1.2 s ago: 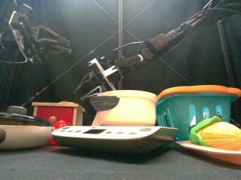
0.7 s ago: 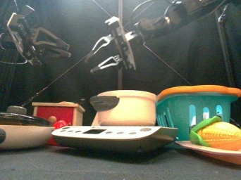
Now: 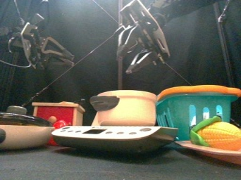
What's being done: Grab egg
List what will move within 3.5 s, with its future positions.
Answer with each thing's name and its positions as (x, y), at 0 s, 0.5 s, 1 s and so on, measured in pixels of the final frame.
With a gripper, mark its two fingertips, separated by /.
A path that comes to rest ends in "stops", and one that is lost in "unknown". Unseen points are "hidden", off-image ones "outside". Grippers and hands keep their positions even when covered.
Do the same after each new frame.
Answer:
robot's left gripper: (69, 62)/(68, 52) (68, 64)/(67, 55) (68, 65)/(67, 55) (67, 66)/(66, 56) stops
robot's right gripper: (119, 52)/(133, 70) (121, 69)/(138, 81) (119, 79)/(137, 89) (125, 90)/(144, 98) (125, 98)/(144, 105) (124, 104)/(143, 109) (124, 107)/(143, 112) (124, 110)/(142, 114)

